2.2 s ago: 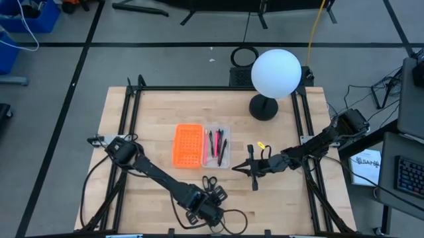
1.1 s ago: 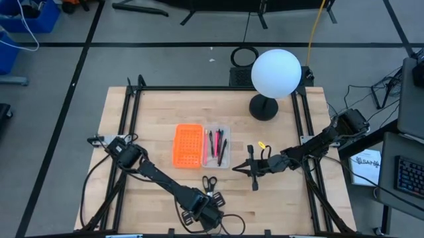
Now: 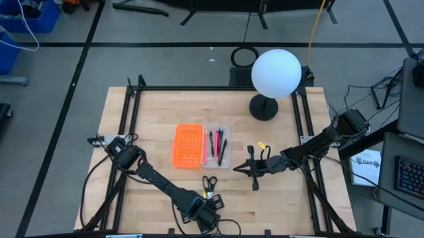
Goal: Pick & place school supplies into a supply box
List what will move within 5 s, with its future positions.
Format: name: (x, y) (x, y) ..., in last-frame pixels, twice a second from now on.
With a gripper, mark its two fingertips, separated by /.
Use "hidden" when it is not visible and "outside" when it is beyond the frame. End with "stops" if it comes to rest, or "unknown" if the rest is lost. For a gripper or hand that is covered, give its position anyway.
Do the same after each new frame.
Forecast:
yellow marker: (203, 204) (203, 204) hidden hidden (193, 175) (200, 163) (211, 147) (216, 144) hidden hidden hidden
robot's left gripper: (209, 206)/(201, 209) (206, 209)/(198, 211) (201, 210)/(198, 211) (201, 210)/(200, 210) (198, 192)/(197, 192) (196, 160)/(195, 160) (209, 149)/(208, 149) (219, 151)/(218, 150) (216, 151)/(215, 151) (213, 147)/(212, 147) (216, 143)/(211, 143)

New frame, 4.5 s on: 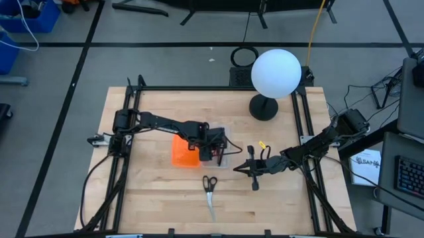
robot's left gripper: (213, 147)/(212, 147) (216, 143)/(211, 143) (198, 141)/(194, 145) (166, 148)/(165, 155) (170, 151)/(169, 154) (164, 143)/(164, 143) (167, 149)/(167, 149) (170, 146)/(170, 146) (170, 145)/(170, 145) (169, 156)/(169, 156) (169, 153)/(169, 153)
robot's right gripper: (233, 170)/(233, 170) (233, 171)/(233, 171) (233, 171)/(233, 171) (232, 171)/(232, 171) (232, 172)/(232, 172) (233, 172)/(233, 172) (232, 172)/(232, 172) (228, 171)/(228, 171) (225, 180)/(225, 180) (207, 207)/(207, 207) (203, 184)/(203, 184)

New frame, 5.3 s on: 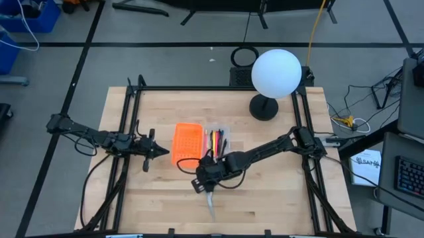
black-handled scissors: (210, 196) (211, 196) (211, 196) (212, 196) (212, 196) (213, 195) (213, 195) (213, 195) (214, 195) (218, 196) (221, 195)
robot's right gripper: (202, 185)/(204, 183) (206, 185)/(211, 183) (213, 186)/(217, 184) (214, 186)/(219, 184) (206, 184)/(209, 182) (206, 181)/(210, 178) (212, 187)/(215, 185) (208, 184)/(212, 182) (210, 186)/(214, 184) (219, 188)/(223, 185) (225, 186)/(227, 184)

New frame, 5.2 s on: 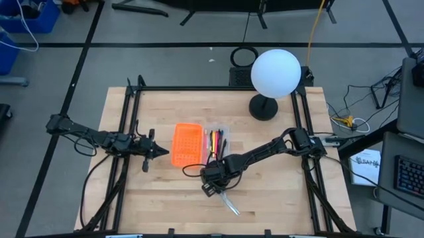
black-handled scissors: (223, 194) (218, 182) (213, 170) (216, 138) (217, 138) (219, 142) (220, 145) stops
robot's right gripper: (227, 185)/(227, 185) (217, 176)/(217, 176) (207, 157)/(207, 157) (212, 118)/(212, 118) (215, 126)/(215, 126) (216, 132)/(216, 132) (213, 133)/(217, 133) (210, 133)/(215, 131) (206, 152)/(207, 149) (224, 161)/(224, 161) (255, 145)/(255, 145)

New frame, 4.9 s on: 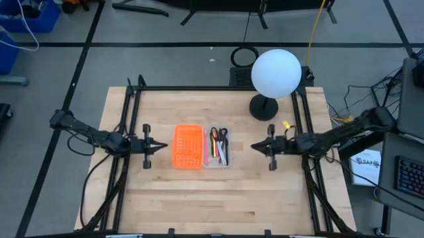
robot's left gripper: (168, 146)/(168, 146) (168, 136)/(168, 136) (161, 149)/(161, 149) (163, 152)/(163, 152) (166, 154)/(166, 154) (165, 160)/(165, 160) (162, 156)/(162, 156) (163, 153)/(163, 153) stops
robot's right gripper: (250, 146)/(250, 146) (261, 138)/(261, 138) (265, 145)/(265, 145) (265, 147)/(265, 147) (263, 147)/(263, 147) (263, 149)/(263, 149) (264, 148)/(264, 148) (265, 146)/(265, 146) (263, 142)/(263, 142) stops

